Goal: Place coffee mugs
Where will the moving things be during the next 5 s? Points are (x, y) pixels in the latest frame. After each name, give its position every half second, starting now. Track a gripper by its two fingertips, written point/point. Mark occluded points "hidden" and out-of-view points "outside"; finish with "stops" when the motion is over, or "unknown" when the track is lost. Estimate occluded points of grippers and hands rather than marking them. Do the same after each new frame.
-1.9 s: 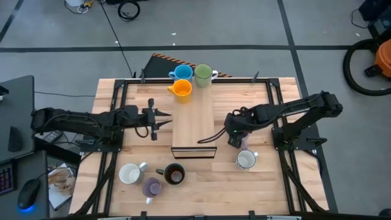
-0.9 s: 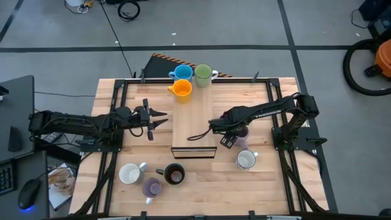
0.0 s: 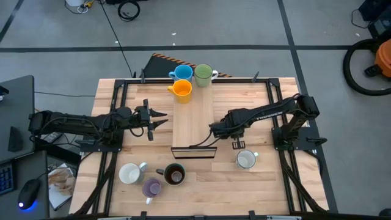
robot's right gripper: (236, 132)/(236, 130) (233, 120)/(232, 118) (222, 112)/(221, 110) (212, 109)/(211, 107) (209, 106)/(208, 104) (208, 104)/(208, 101) (207, 101)/(206, 98) (207, 100)/(207, 93) (206, 99)/(206, 92) (204, 100)/(204, 90) (202, 104)/(201, 94)

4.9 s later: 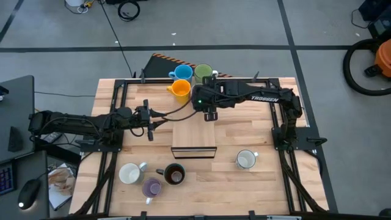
robot's right gripper: (203, 103)/(203, 93) (195, 115)/(193, 105) (197, 111)/(194, 104) (199, 106)/(196, 98) (192, 108)/(189, 101) (208, 128)/(207, 117) (235, 158)/(234, 148) (251, 173)/(249, 164) (253, 169)/(251, 162) (250, 164)/(249, 163) (249, 146)/(249, 145)

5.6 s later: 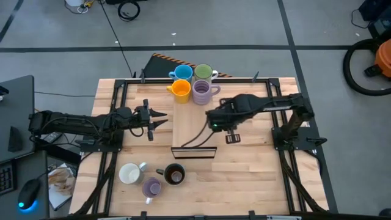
robot's left gripper: (167, 115)/(168, 119) (167, 115)/(168, 119) (167, 115)/(168, 120) (167, 115)/(168, 120) (167, 115)/(168, 120) (167, 115)/(168, 120) (167, 115)/(168, 120) (167, 115)/(168, 120) (167, 115)/(168, 120) (165, 122)/(166, 125) (153, 151)/(154, 154)
robot's right gripper: (225, 125)/(225, 123) (214, 117)/(214, 115) (210, 118)/(209, 116) (210, 117)/(209, 113) (209, 117)/(207, 109) (203, 116)/(205, 107) (202, 117)/(204, 108) (208, 110)/(210, 100) (221, 120)/(223, 110) (225, 119)/(227, 110) (228, 115)/(232, 106)

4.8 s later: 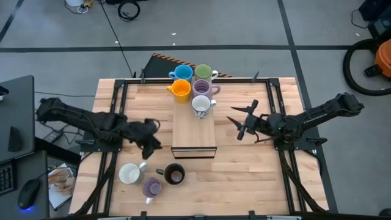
large white and grey-green mug: (131, 174) (129, 173) (127, 172) (126, 171) (124, 171) (123, 170) (123, 168) (124, 167) stops
robot's left gripper: (162, 144)/(163, 147) (148, 160)/(150, 163) (143, 166)/(146, 170) (133, 159)/(136, 163) (137, 155)/(139, 159) (128, 172)/(128, 177) (121, 184)/(120, 190) (118, 182)/(117, 187) (118, 178)/(116, 183) (116, 175)/(114, 180) (119, 175)/(118, 177)

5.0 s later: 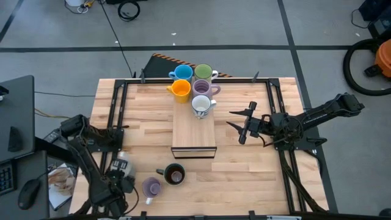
large white and grey-green mug: (123, 164) hidden hidden (148, 111) (166, 109) (173, 109) (176, 109) (176, 108) (176, 108) (178, 108) (180, 107)
robot's left gripper: (119, 175)/(118, 177) (126, 161)/(127, 162) (141, 138)/(142, 138) (157, 112)/(158, 113) (175, 111)/(176, 112) (178, 109)/(179, 109) (181, 110)/(182, 111) (181, 110)/(185, 112) (184, 109)/(188, 111) (189, 104)/(192, 107) (190, 103)/(193, 107)

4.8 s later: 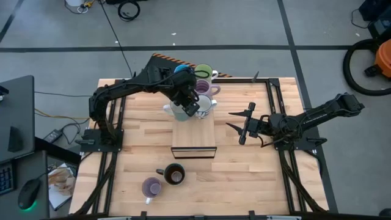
robot's left gripper: (191, 104)/(194, 108) (188, 102)/(190, 106) (178, 130)/(178, 136) (174, 140)/(175, 147) (166, 145)/(168, 151) (157, 165)/(158, 170) (159, 166)/(161, 173) (161, 168)/(162, 175) (161, 169)/(161, 175) (163, 171)/(163, 174) (167, 170)/(167, 173)

